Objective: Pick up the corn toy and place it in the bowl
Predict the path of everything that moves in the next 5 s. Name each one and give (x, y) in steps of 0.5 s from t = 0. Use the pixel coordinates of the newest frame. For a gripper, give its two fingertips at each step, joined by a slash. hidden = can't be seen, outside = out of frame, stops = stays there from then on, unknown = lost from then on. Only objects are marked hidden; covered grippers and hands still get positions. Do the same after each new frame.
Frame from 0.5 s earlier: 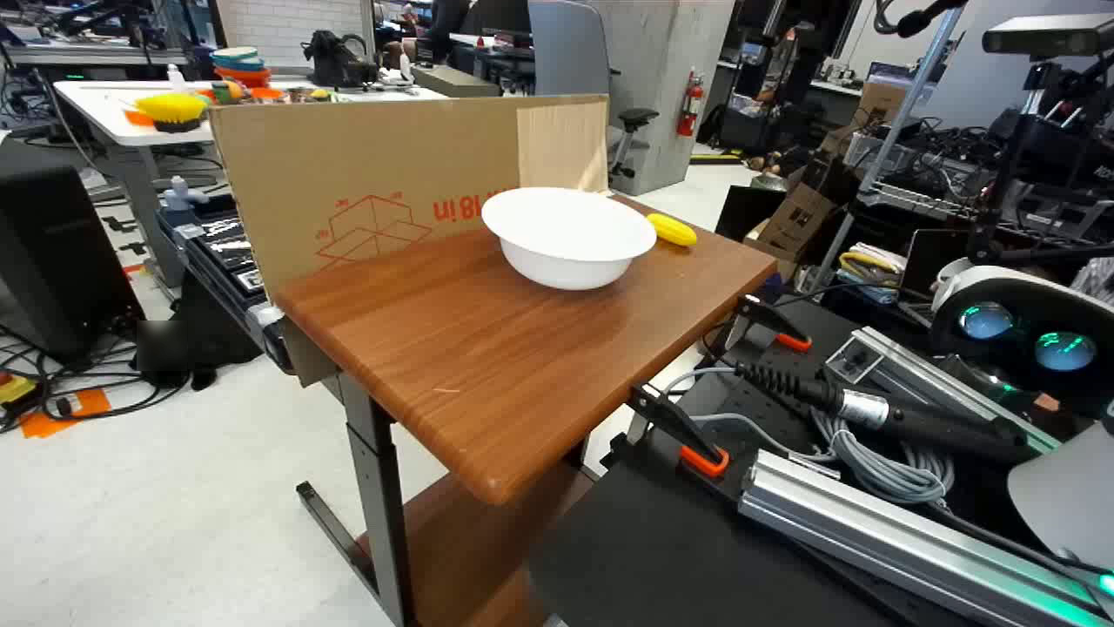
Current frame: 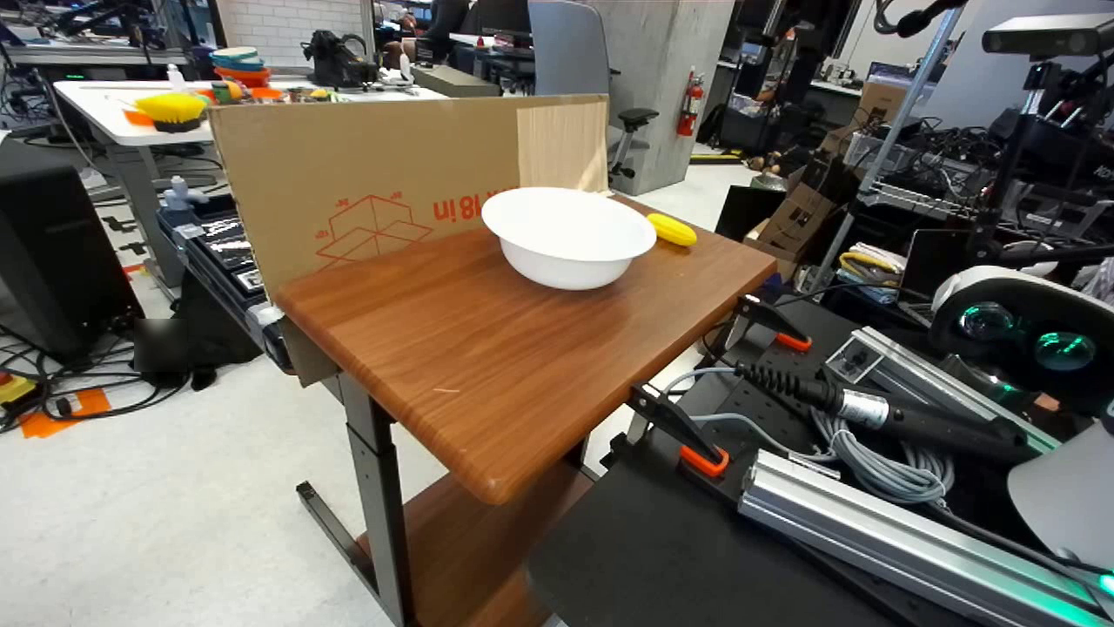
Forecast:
gripper: (789, 101)/(748, 96) (790, 102)/(750, 99) (783, 107)/(769, 115) (783, 125)/(766, 125) (718, 187)/(690, 179) (694, 186)/(660, 177) (692, 199)/(656, 192) (690, 220)/(654, 214) (695, 222)/(659, 217) (698, 234)/(660, 230) (686, 236)/(664, 234)

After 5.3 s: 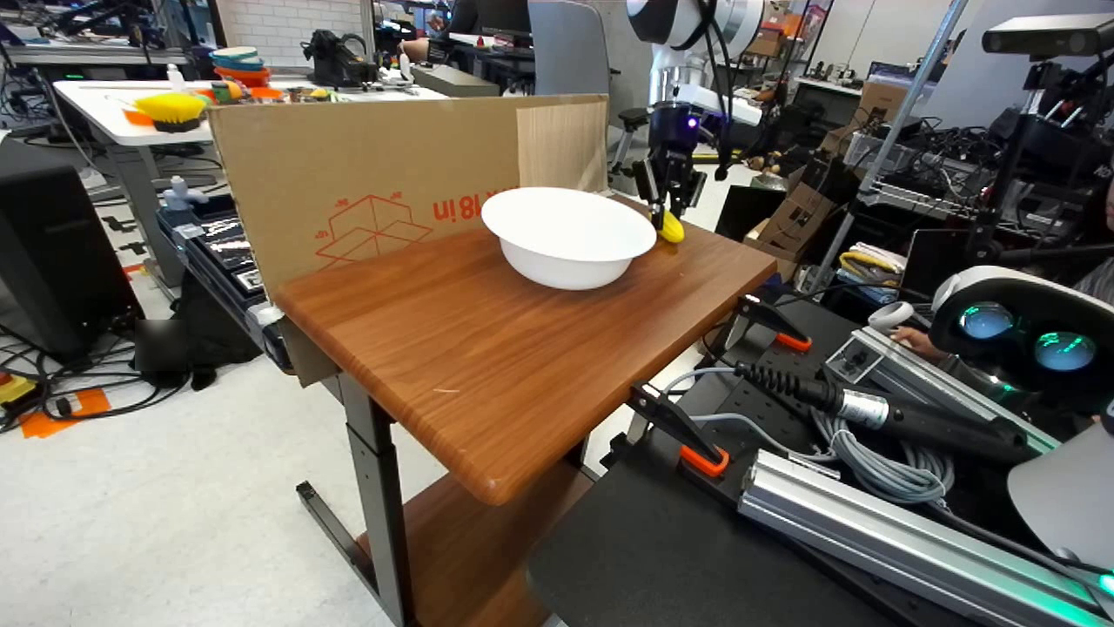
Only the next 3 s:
yellow corn toy: (668, 225) (632, 164) (607, 160) (585, 160) hidden hidden hidden
gripper: (672, 231)/(659, 229) (636, 171)/(623, 168) (599, 124)/(585, 120) (586, 165)/(571, 163) (561, 206)/(545, 205) (555, 203)/(515, 203) (576, 151)/(521, 145)

